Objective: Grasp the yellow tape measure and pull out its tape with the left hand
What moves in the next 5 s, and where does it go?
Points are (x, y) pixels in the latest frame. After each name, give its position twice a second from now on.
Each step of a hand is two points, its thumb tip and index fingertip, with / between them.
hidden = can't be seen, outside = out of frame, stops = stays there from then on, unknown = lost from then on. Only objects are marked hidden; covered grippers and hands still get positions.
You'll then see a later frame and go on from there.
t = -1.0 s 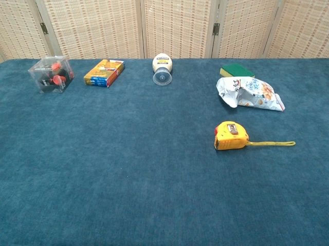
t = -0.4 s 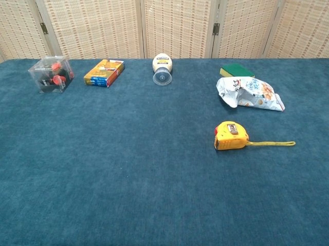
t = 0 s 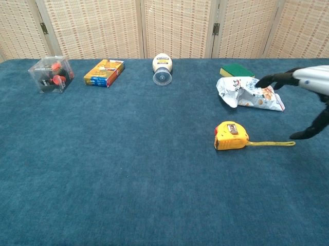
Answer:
yellow tape measure: (231, 136) (231, 136) (231, 136) (229, 128) (220, 106) (197, 84) (169, 81) (142, 88) (126, 94) (119, 96) (115, 99)
left robot hand: outside outside outside outside outside (47, 68)/(55, 14) (77, 85)/(79, 36) (82, 92)/(79, 45) (90, 95)/(84, 49) (96, 99)/(89, 54) (101, 101)/(93, 57)
right robot hand: (290, 137)/(256, 86) (247, 145)/(224, 113) (235, 150)/(215, 122) (233, 142)/(217, 118) (223, 121)/(209, 97) (199, 98)/(188, 74) (169, 95)/(160, 70) (143, 101)/(134, 77) (126, 107)/(120, 83) (119, 110)/(115, 85) (115, 113)/(111, 88)

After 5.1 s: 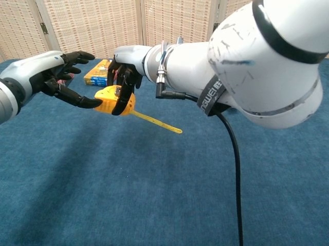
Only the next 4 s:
yellow tape measure: (115, 100) (116, 100) (117, 99) (116, 98) (120, 96) (125, 95) (130, 93) (138, 89) (171, 81)
left robot hand: (102, 102)/(94, 58) (102, 103)/(94, 59) (99, 99)/(92, 60) (94, 97)/(87, 60) (84, 89)/(84, 59) (84, 87)/(92, 76) (83, 84)/(91, 82) (80, 81)/(87, 80) (65, 80)/(72, 78)
right robot hand: (114, 114)/(110, 89) (115, 114)/(111, 89) (116, 112)/(113, 88) (114, 111)/(114, 87) (118, 109)/(118, 85) (124, 108)/(123, 83) (128, 105)/(127, 81) (137, 101)/(135, 77) (171, 94)/(166, 70)

